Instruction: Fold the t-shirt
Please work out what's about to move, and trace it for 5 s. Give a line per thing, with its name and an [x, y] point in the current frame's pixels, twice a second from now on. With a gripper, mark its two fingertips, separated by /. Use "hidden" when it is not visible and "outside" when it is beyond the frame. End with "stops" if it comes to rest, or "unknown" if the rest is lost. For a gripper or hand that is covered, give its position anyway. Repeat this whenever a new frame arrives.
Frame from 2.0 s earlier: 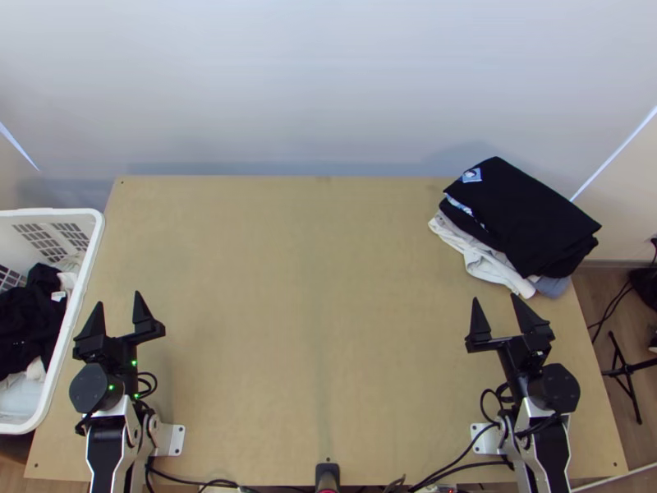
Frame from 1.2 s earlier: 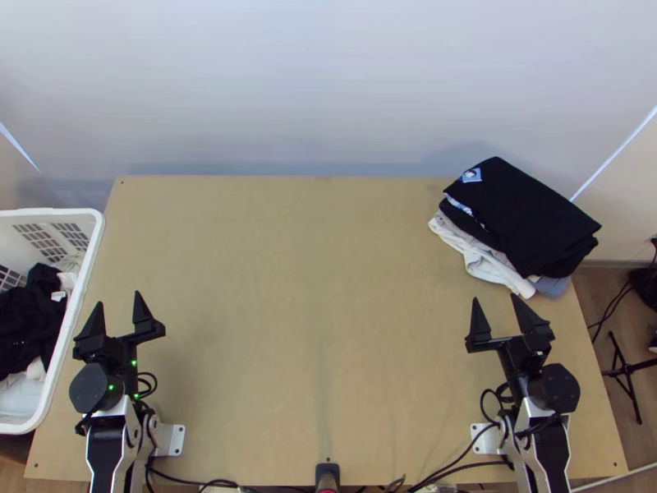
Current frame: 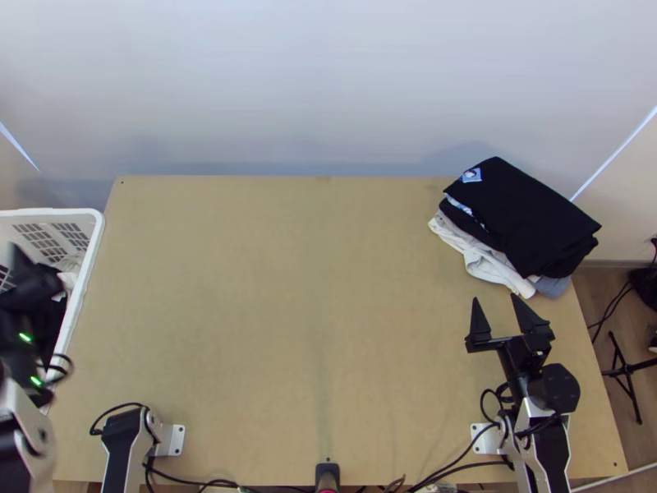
black t-shirt with white lettering: [16, 327] [16, 327] [16, 327] [16, 327] [16, 327] [16, 327] [10, 308] [74, 261] [149, 273] [170, 287] [257, 297]
robot's left gripper: outside/[22, 241] outside outside outside/[8, 302] outside/[25, 310] [6, 324]/[6, 324] outside outside [173, 230]/[173, 230] [290, 281]/[290, 281] [392, 305]/[392, 305]

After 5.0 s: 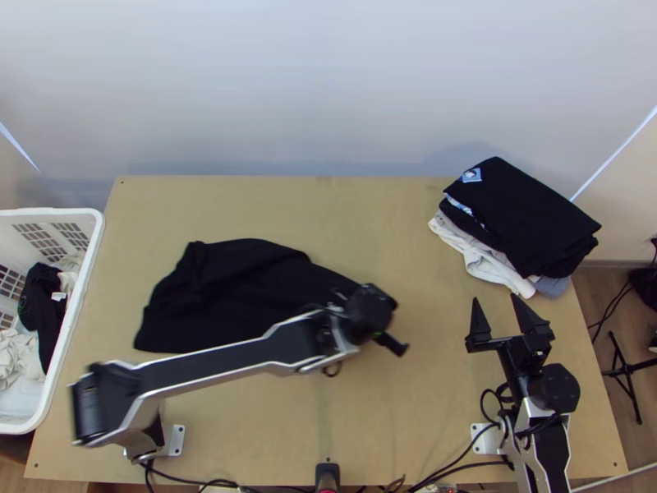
robot's left gripper: [392, 305]/[392, 305] [361, 267]/[361, 267] [298, 231]/[330, 239] [223, 216]/[259, 217] [128, 269]/[169, 268] [112, 309]/[154, 305] [114, 307]/[155, 302] [124, 303]/[163, 297] stops
robot's right gripper: [471, 298]/[511, 293] [471, 298]/[511, 293] [471, 298]/[511, 293] [471, 298]/[511, 293] [471, 298]/[511, 293] [466, 300]/[505, 293] [447, 306]/[482, 298] [414, 294]/[444, 291] [366, 283]/[392, 289] [357, 278]/[372, 281] [359, 284]/[365, 285]

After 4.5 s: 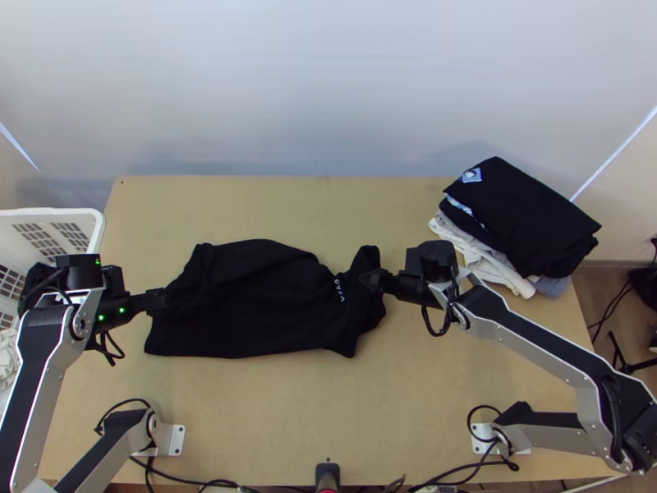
black t-shirt with white lettering: [268, 301] [267, 298] [269, 295] [305, 281] [305, 282] [305, 282] [306, 282] [313, 277] [335, 249] [351, 207] [338, 173]
robot's left gripper: [127, 306]/[165, 300] [126, 306]/[164, 299] [125, 304]/[163, 296] [150, 324]/[186, 328] [203, 346]/[224, 376] [223, 362]/[231, 397] [223, 357]/[228, 388] [237, 355]/[237, 355] [222, 247]/[222, 247] [162, 177]/[162, 177] [86, 98]/[86, 98]
robot's right gripper: [357, 277]/[373, 281] [360, 284]/[364, 285] [367, 251]/[367, 251] [402, 197]/[402, 197] [401, 201]/[401, 201] [406, 198]/[406, 198] [408, 196]/[409, 196] [412, 202]/[412, 202] [430, 186]/[430, 186] [476, 140]/[477, 140] [523, 80]/[523, 80]

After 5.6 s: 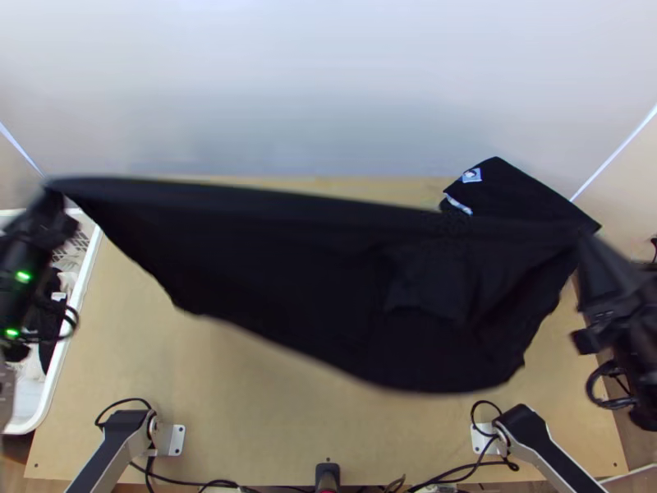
black t-shirt with white lettering: [349, 279] [329, 321] [323, 248] [323, 141] [318, 204] [310, 253] [320, 140] [322, 174] [316, 259] [310, 329] [305, 300]
robot's left gripper: [62, 182]/[63, 182] [166, 246]/[167, 245] [180, 156]/[180, 156] [71, 94]/[71, 94] [6, 190]/[6, 190] [60, 139]/[60, 139] [95, 102]/[95, 101] [23, 83]/[23, 83] [76, 185]/[76, 185] [171, 243]/[171, 243] [186, 200]/[186, 200]
robot's right gripper: [576, 220]/[576, 220] [452, 249]/[452, 249] [438, 168]/[438, 168] [540, 85]/[540, 85] outside [532, 112]/[532, 112] [507, 88]/[507, 88] [646, 113]/[646, 113] [553, 196]/[553, 195] [425, 230]/[425, 230] [409, 188]/[409, 188]

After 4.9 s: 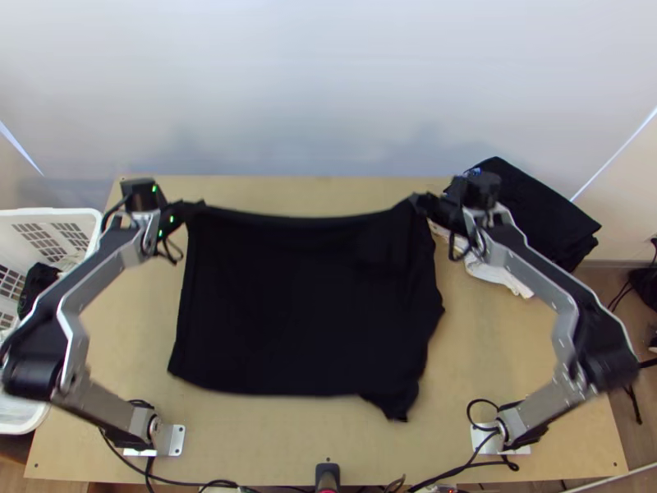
black t-shirt with white lettering: [306, 304] [301, 273] stops
robot's left gripper: [185, 205]/[186, 205] [181, 184]/[193, 178] [156, 181]/[188, 170] [134, 196]/[171, 188] [121, 196]/[161, 187] [119, 197]/[160, 188] [120, 204]/[161, 198] [124, 242]/[165, 244] [145, 289]/[176, 305] [151, 319]/[175, 333] [159, 324]/[177, 339]
robot's right gripper: [410, 194]/[410, 194] [393, 160]/[408, 167] [418, 209]/[441, 230] [423, 330]/[454, 347] [417, 342]/[434, 349] [411, 331]/[427, 337] [401, 329]/[412, 333] [398, 327]/[405, 330] [403, 326]/[404, 326] stops

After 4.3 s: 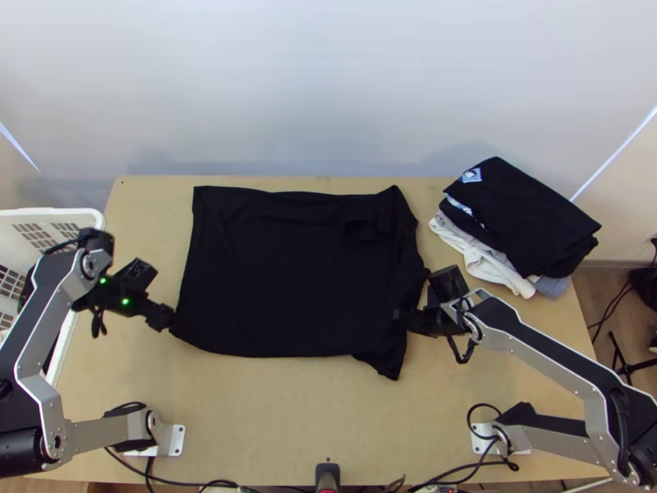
black t-shirt with white lettering: [301, 273] [301, 273] [301, 273] [301, 256] [293, 207] [303, 158] [318, 256] [297, 353] [301, 348] [304, 329] [307, 309]
robot's left gripper: [153, 310]/[179, 325] [153, 323]/[173, 338] [170, 329]/[179, 337] [167, 282]/[167, 282] [130, 196]/[130, 196] [11, 90]/[11, 90] outside [118, 263]/[118, 263] [169, 245]/[169, 245] [188, 217]/[188, 217] [189, 212]/[189, 212]
robot's right gripper: [403, 326]/[403, 326] [402, 324]/[402, 324] [402, 325]/[403, 325] [413, 288]/[413, 288] [435, 182]/[435, 182] [511, 30]/[511, 30] [644, 194]/[644, 194] [453, 241]/[453, 241] [419, 244]/[419, 244] [415, 211]/[415, 211] [415, 197]/[415, 197]

